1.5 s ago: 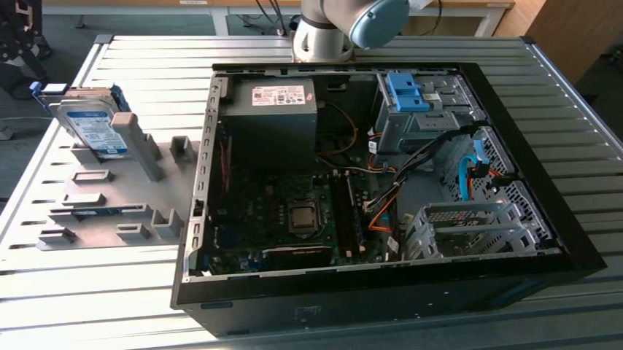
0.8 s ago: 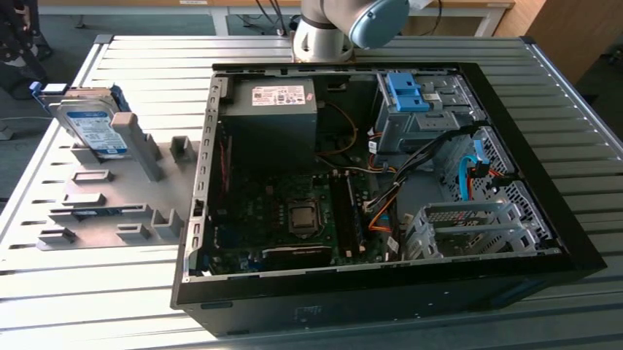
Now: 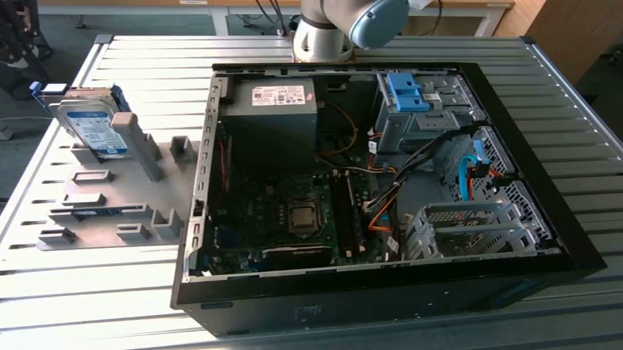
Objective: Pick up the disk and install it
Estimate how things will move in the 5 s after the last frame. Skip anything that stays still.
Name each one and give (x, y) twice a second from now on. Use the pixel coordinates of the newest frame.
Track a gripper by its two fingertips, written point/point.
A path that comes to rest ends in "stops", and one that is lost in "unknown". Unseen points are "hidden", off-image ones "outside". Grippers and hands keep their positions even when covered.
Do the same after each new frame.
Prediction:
gripper: (44, 78)/(44, 78) (46, 78)/(44, 81) (51, 76)/(43, 88) (59, 72)/(45, 92) (59, 76)/(47, 96) (60, 78)/(49, 98) (61, 81)/(49, 101) (62, 83)/(50, 103) (65, 87)/(53, 107) (67, 91)/(56, 111) (67, 94)/(58, 110)

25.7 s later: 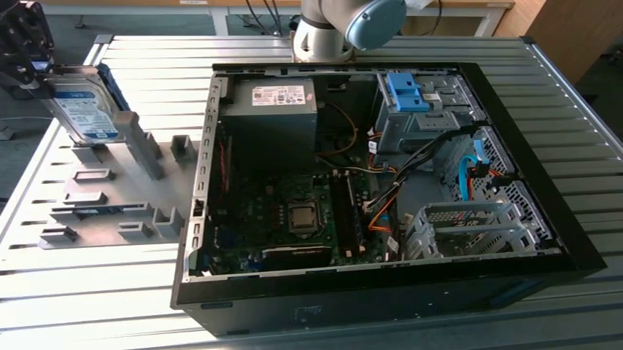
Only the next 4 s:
hard disk in blue caddy: (85, 106) (84, 104) (83, 102) (83, 101) (82, 100) (81, 98) stops
gripper: (59, 86)/(52, 98) (58, 84)/(51, 97) (57, 82)/(49, 95) (55, 80)/(48, 93) (54, 79)/(46, 91) (53, 77)/(45, 90) (52, 76)/(44, 88) stops

